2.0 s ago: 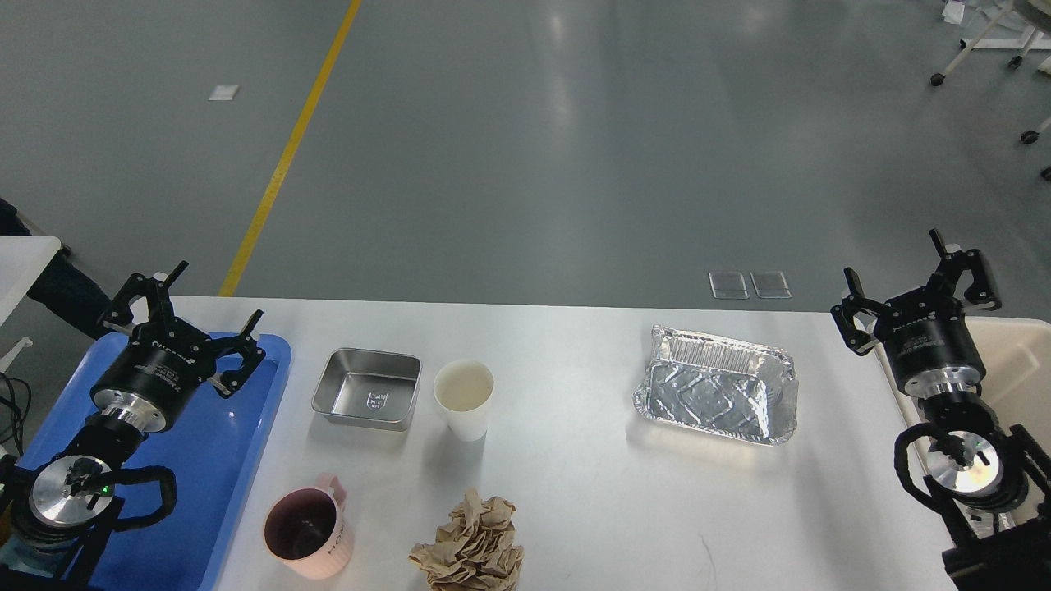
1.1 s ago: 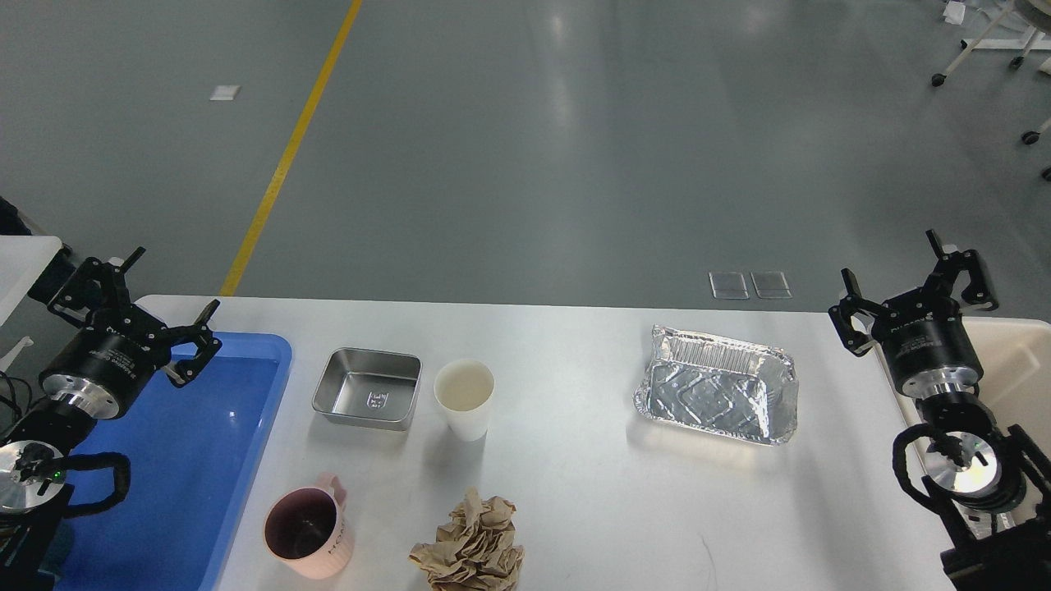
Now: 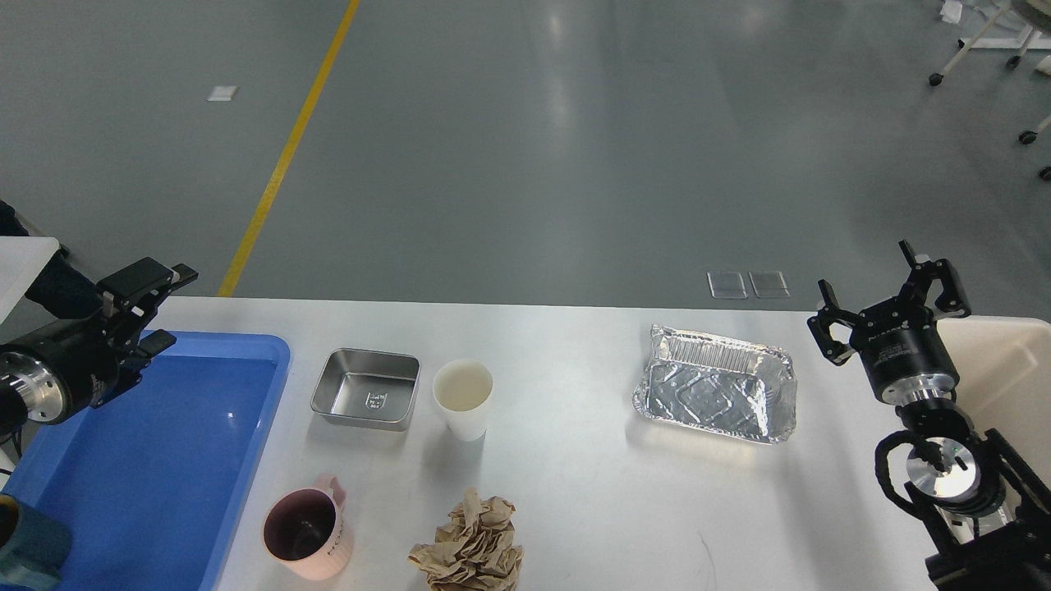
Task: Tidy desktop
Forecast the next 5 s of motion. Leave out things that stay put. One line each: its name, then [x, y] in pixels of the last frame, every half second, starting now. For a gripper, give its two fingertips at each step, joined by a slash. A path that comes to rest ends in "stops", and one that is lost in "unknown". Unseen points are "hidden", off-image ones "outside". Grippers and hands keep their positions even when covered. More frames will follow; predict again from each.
pink HOME mug: [309, 530] [309, 530] [309, 530] [309, 530] [309, 530] [311, 526] [314, 520] [240, 490] [135, 480] [93, 491] [108, 521]
robot's left gripper: [188, 268]/[169, 328] [163, 344]/[111, 388] [170, 348]/[109, 388] [246, 422]/[192, 455] [276, 495]/[221, 514] [277, 535]/[263, 538] [289, 526]/[289, 526] [201, 455]/[201, 455] [69, 460]/[69, 460] [58, 486]/[57, 486] [75, 525]/[72, 526]
robot's right gripper: [900, 234]/[827, 271] [892, 232]/[820, 269] [887, 238]/[816, 276] [888, 247]/[817, 284] [886, 252]/[816, 289] [889, 253]/[819, 290] [892, 251]/[820, 287] [882, 247]/[811, 284] [880, 247]/[810, 284] [880, 254]/[810, 290] [879, 257]/[809, 293]

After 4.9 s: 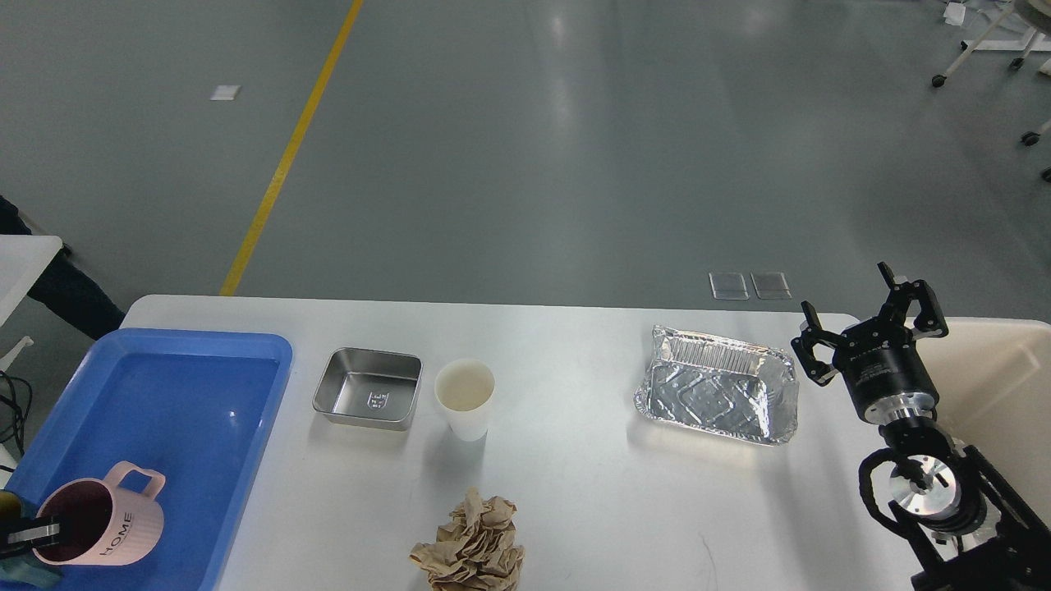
pink HOME mug: [102, 519] [128, 529] stops
small steel tray: [368, 389] [368, 389] [368, 389] [368, 389] [368, 389] [368, 389] [368, 389] [368, 389] [369, 389] [376, 388] [392, 364]
robot's left gripper: [64, 520]/[62, 520] [116, 526]/[52, 542] [136, 489]/[67, 505] [166, 325]/[105, 331] [177, 263]/[116, 265] [217, 312]/[165, 327] [290, 329]/[242, 344] [337, 356]/[289, 369] [342, 376]/[305, 385] [334, 389]/[327, 391] [352, 365]/[352, 365]
robot's right gripper: [879, 257]/[809, 293] [880, 256]/[810, 292] [879, 254]/[810, 290] [878, 251]/[809, 287] [882, 251]/[812, 287] [882, 252]/[812, 289] [884, 256]/[814, 292] [894, 255]/[823, 291] [904, 254]/[833, 290] stops

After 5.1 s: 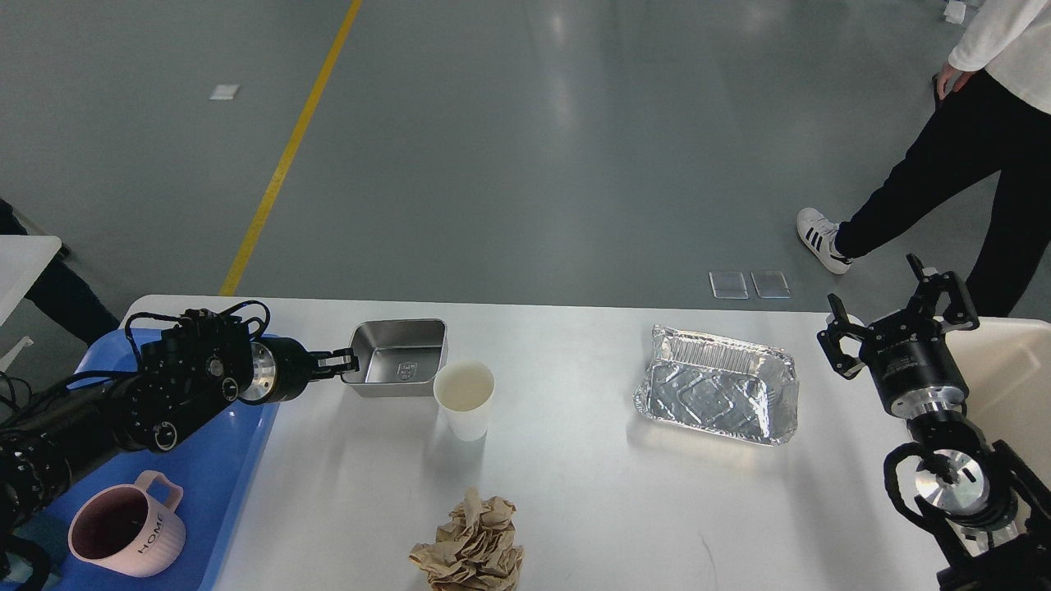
small steel tray: [396, 358] [318, 298] [208, 285] [138, 360] [157, 384] [178, 394] [186, 397] stops
robot's left gripper: [352, 358]/[352, 358] [271, 293]/[271, 293] [141, 274]/[141, 274] [68, 372]/[68, 372] [116, 401]/[115, 402] [144, 392]/[89, 417] [124, 335]/[69, 372] [166, 170]/[159, 230] [173, 128]/[230, 192] [207, 209]/[275, 249] [242, 245]/[309, 280]
robot's right gripper: [908, 248]/[837, 285] [898, 250]/[827, 286] [884, 250]/[815, 288] [882, 253]/[813, 290] [874, 254]/[806, 292] [876, 255]/[808, 292] [876, 255]/[808, 293] [885, 253]/[817, 291] [896, 249]/[828, 289] [897, 247]/[835, 292] [902, 198]/[906, 249]

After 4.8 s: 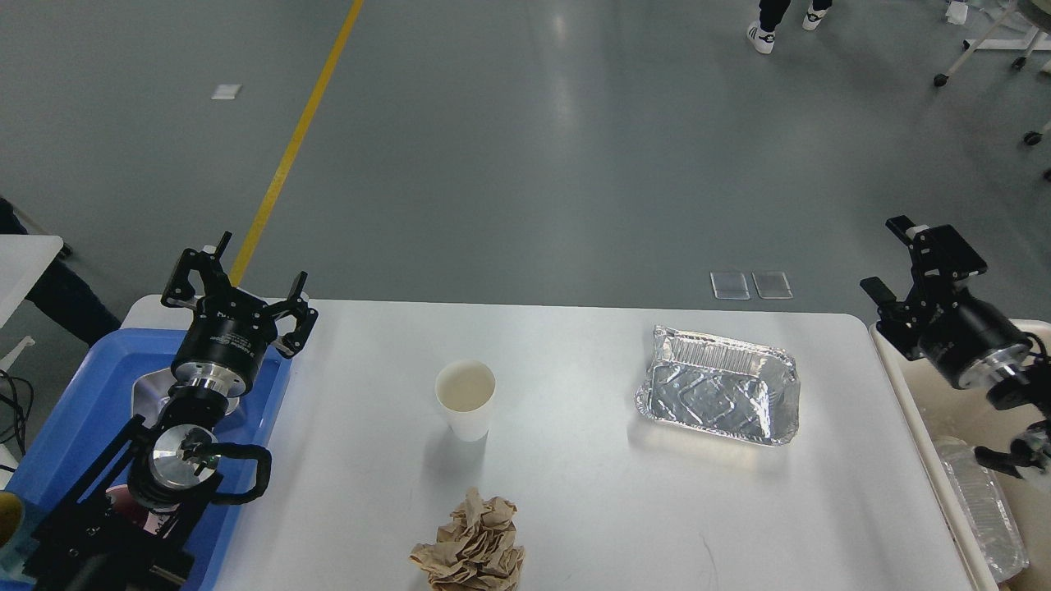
robot's right gripper: [894, 208]/[874, 265] [868, 277]/[912, 299] [1008, 291]/outside outside [925, 312]/[995, 301] [938, 336]/[1011, 341] [832, 349]/[893, 359] [779, 376]/[836, 385] [757, 399]/[813, 411] [758, 411]/[798, 419] [763, 417]/[763, 417]

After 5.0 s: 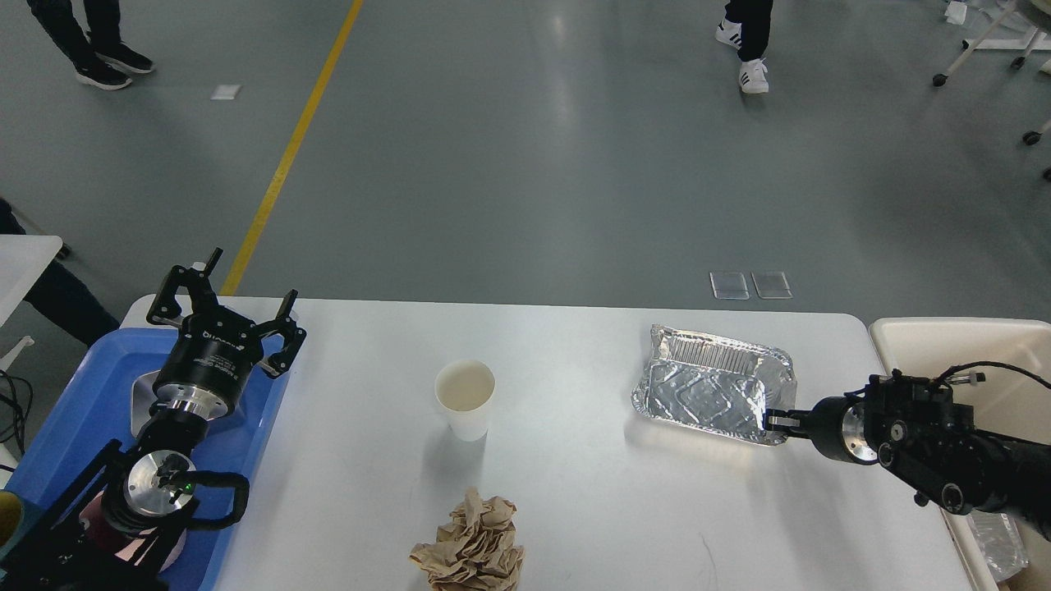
aluminium foil tray: [714, 386] [719, 376] [777, 344] [826, 316] [771, 306] [696, 322] [669, 327] [630, 340] [610, 345] [672, 318] [680, 316]
robot's left gripper: [225, 253]/[292, 291] [225, 257]/[291, 295] [220, 256]/[286, 295] [222, 258]/[287, 296] [216, 266]/[280, 306] [219, 269]/[281, 310] [217, 270]/[279, 311] stops
robot's right gripper: [764, 416]/[764, 416] [758, 408]/[758, 408] [822, 362]/[822, 362] [923, 338]/[923, 338] [814, 327]/[814, 327] [752, 358]/[752, 358] [715, 350]/[715, 350] [711, 355]/[711, 355] [664, 364]/[664, 364] [736, 341]/[736, 341] [746, 345]/[746, 345]

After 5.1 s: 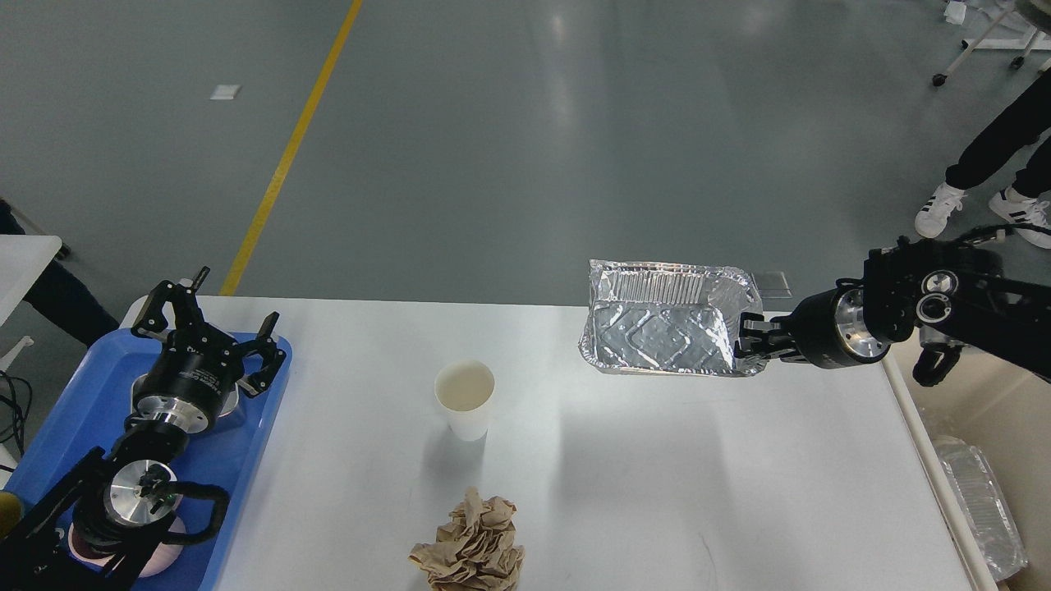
aluminium foil tray: [673, 318] [659, 321] [654, 320] [651, 321] [654, 321] stops
robot's left gripper: [210, 272]/[272, 314] [207, 275]/[268, 316] [206, 279]/[267, 320] [202, 279]/[263, 321] [215, 279]/[273, 322] [97, 223]/[156, 279] [70, 186]/[76, 256] [172, 332]/[133, 377] [159, 395]/[102, 442] [190, 372]/[141, 414] [247, 313]/[203, 352]
robot's right gripper: [734, 347]/[734, 347] [715, 348]/[715, 348] [717, 343]/[717, 343] [710, 346]/[710, 346] [711, 346]/[711, 346] [713, 353]/[713, 353] [710, 354]/[710, 354] [710, 355]/[710, 355] [718, 356]/[718, 356] stops

